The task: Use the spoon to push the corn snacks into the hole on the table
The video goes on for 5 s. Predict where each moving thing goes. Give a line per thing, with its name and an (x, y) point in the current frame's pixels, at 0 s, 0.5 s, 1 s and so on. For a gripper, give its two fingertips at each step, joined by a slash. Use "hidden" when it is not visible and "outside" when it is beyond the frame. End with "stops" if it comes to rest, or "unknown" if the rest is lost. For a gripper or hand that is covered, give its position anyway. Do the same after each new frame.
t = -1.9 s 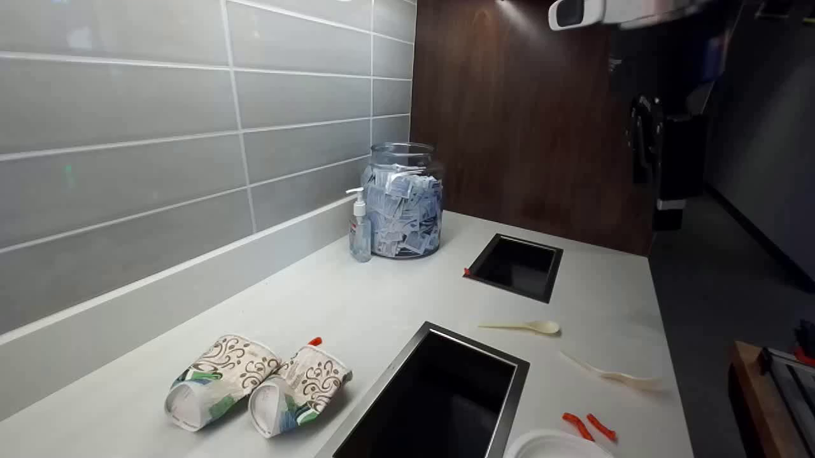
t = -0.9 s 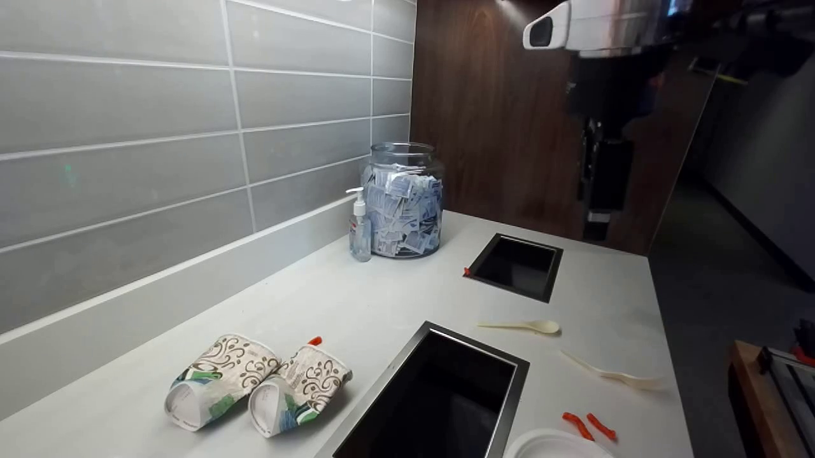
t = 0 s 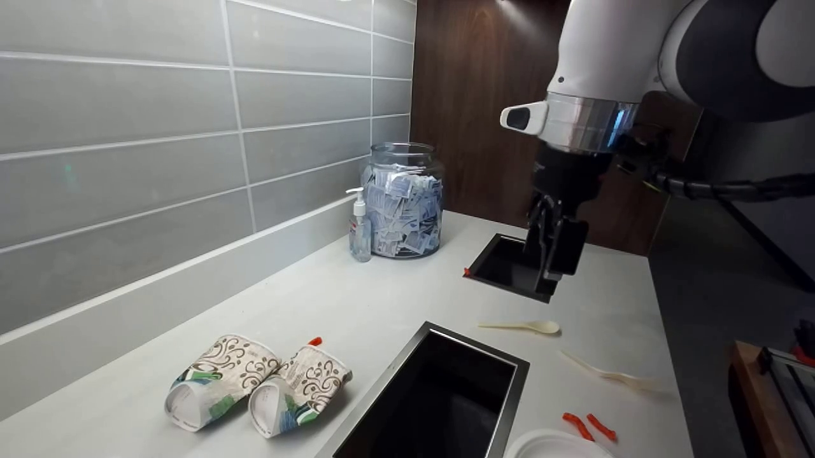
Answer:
gripper: (530, 255)/(542, 291) (521, 252)/(536, 288) (498, 261)/(522, 297) (497, 266)/(522, 301) (507, 252)/(530, 287) (518, 268)/(541, 302) (521, 291)/(543, 326) (511, 306)/(532, 340) (496, 308)/(515, 340) (492, 314)/(503, 335) (492, 322)/(495, 326)

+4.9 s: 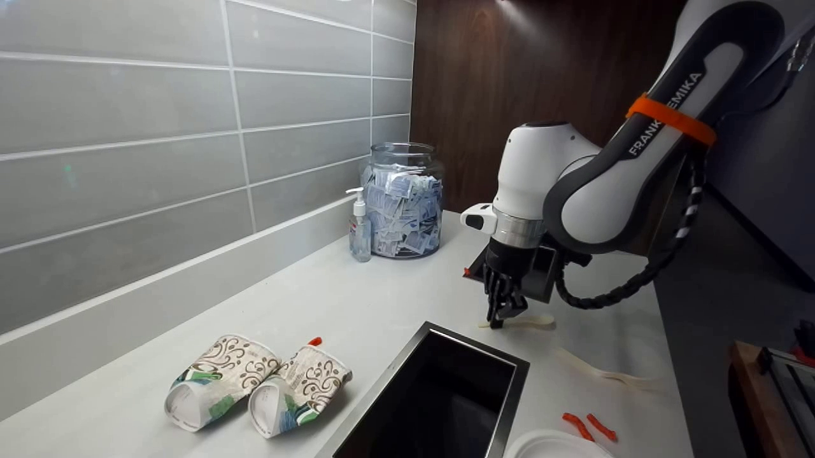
cream plastic spoon: (522, 322) (518, 317) (512, 328) (516, 336) (520, 346) (552, 384) (578, 414) (598, 427) (612, 433) stops
gripper: (492, 322)/(495, 327) (491, 317)/(493, 322) (483, 327)/(486, 332) (484, 334)/(488, 337) (488, 344)/(492, 347) (519, 391)/(528, 394) (559, 426)/(570, 429) (569, 433)/(581, 436) (596, 442)/(610, 444) (600, 453)/(614, 455) (599, 454)/(612, 456)

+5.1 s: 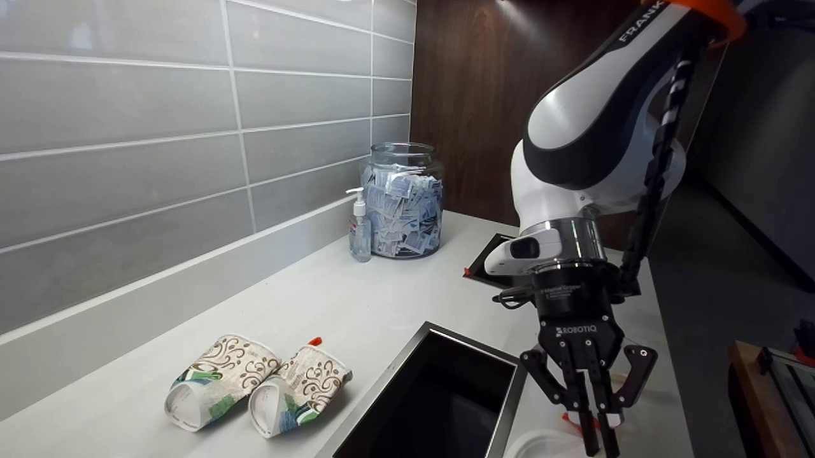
cream plastic spoon: (613, 439) (609, 443) (597, 442) (583, 436) (573, 432) (559, 426) (548, 420) (552, 417) (554, 414) (547, 410) (533, 410)
red corn snack: (578, 425) (578, 425) (577, 424) (572, 421) (567, 418) (559, 415) (550, 409) (548, 406) (546, 405) (539, 403) (528, 399)
gripper: (599, 455)/(612, 457) outside outside (571, 453)/(583, 454) (559, 446)/(571, 448) (543, 439)/(554, 440) (527, 429)/(537, 430) (538, 428)/(548, 429) (541, 425)/(551, 426) (534, 422)/(544, 423) (516, 417)/(526, 418)

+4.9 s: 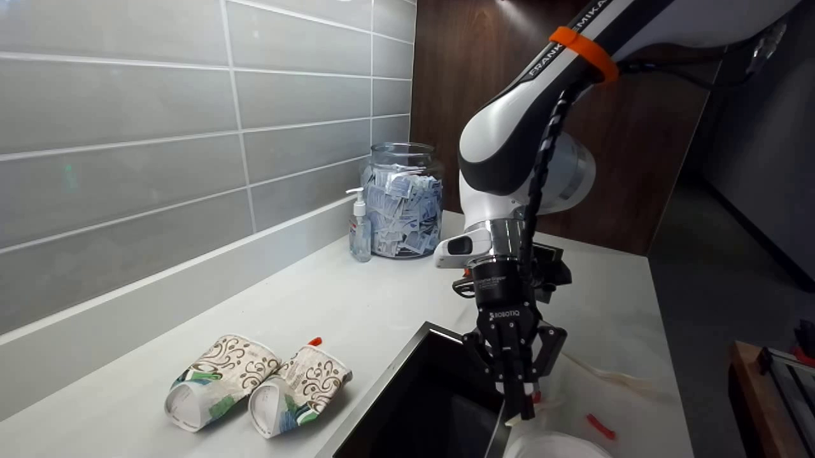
cream plastic spoon: (535, 410) (525, 410) (528, 413) (525, 409) (511, 404) (499, 396) (503, 401) (519, 395) (574, 413) (633, 435) (661, 448)
red corn snack: (528, 399) (525, 399) (525, 399) (524, 399) (514, 394) (499, 399) hidden hidden hidden hidden hidden
gripper: (518, 418)/(528, 418) (508, 417)/(518, 418) (512, 420)/(522, 421) (510, 417)/(519, 418) (495, 410)/(504, 411) (478, 403)/(487, 405) (485, 408)/(494, 409) (496, 399)/(505, 401) (551, 417)/(561, 419) (624, 452)/(637, 453) outside

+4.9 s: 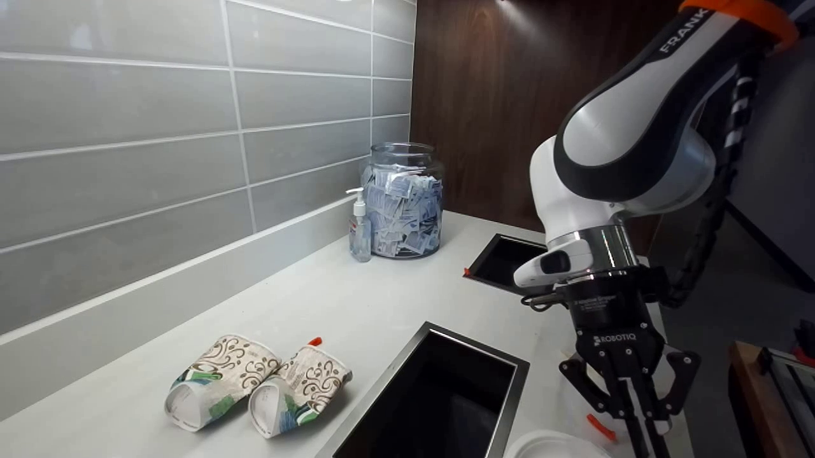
cream plastic spoon: (662, 448) (654, 449) (645, 451) (634, 449) (614, 441) (598, 434) (590, 428) (589, 420) (574, 415) (574, 416) (583, 419)
red corn snack: (601, 427) (601, 427) (601, 427) (601, 427) (595, 423) (586, 418) (581, 414) stops
gripper: outside outside outside outside outside (583, 450)/(595, 452) (581, 447)/(593, 448) (583, 436)/(595, 437) (571, 433)/(582, 434) (552, 425)/(563, 427) (580, 440)/(591, 441)

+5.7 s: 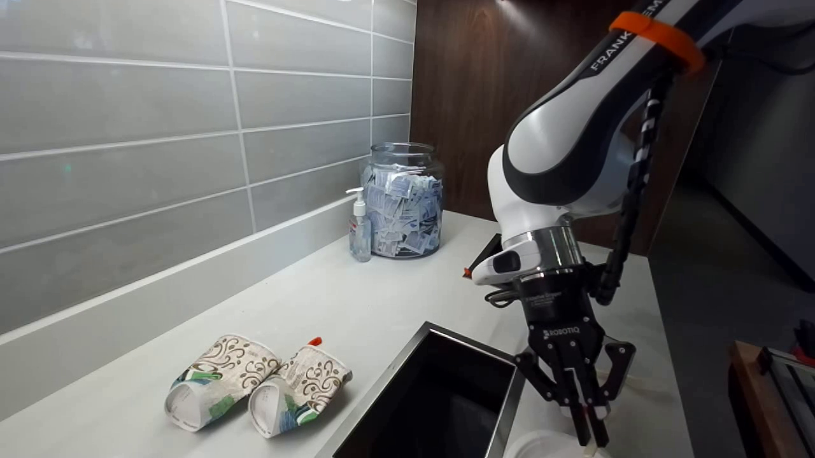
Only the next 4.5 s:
cream plastic spoon: (596, 424) (581, 420) (567, 416) (549, 409) (531, 402) (515, 398) (500, 394) (494, 396) (488, 389) (475, 377)
red corn snack: (578, 410) (568, 406) (558, 402) (544, 397) (528, 393) (518, 386) (512, 382) hidden hidden hidden
gripper: (591, 443)/(602, 444) (582, 442)/(593, 442) (562, 433)/(572, 434) (541, 427)/(552, 428) (520, 416)/(530, 416) (501, 409)/(510, 410) (485, 405)/(494, 406) (477, 408)/(486, 409) (463, 400)/(472, 403) (442, 381)/(448, 387)

